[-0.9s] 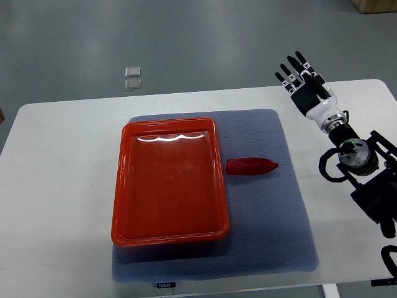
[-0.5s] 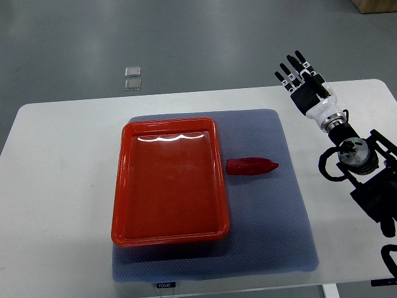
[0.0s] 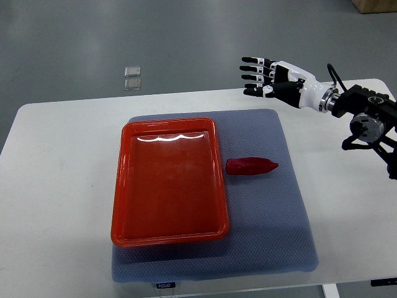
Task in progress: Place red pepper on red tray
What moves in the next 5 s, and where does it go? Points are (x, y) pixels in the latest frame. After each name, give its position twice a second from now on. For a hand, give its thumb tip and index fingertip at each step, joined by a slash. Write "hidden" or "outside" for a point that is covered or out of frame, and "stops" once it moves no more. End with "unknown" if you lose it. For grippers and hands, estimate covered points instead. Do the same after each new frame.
red pepper: (251, 166) (251, 166) (251, 166) (251, 166) (251, 167) (258, 156) (251, 132) (222, 117) (195, 143) (167, 170) (169, 172)
black and white robot hand: (244, 92)/(245, 85) (247, 145)/(233, 118) (250, 163)/(234, 135) (253, 174)/(240, 146) (258, 174)/(246, 156) (267, 163)/(255, 147) (263, 138)/(250, 121) (235, 122)/(222, 104) (206, 148)/(193, 132) (178, 174)/(164, 159) (175, 128)/(171, 117)

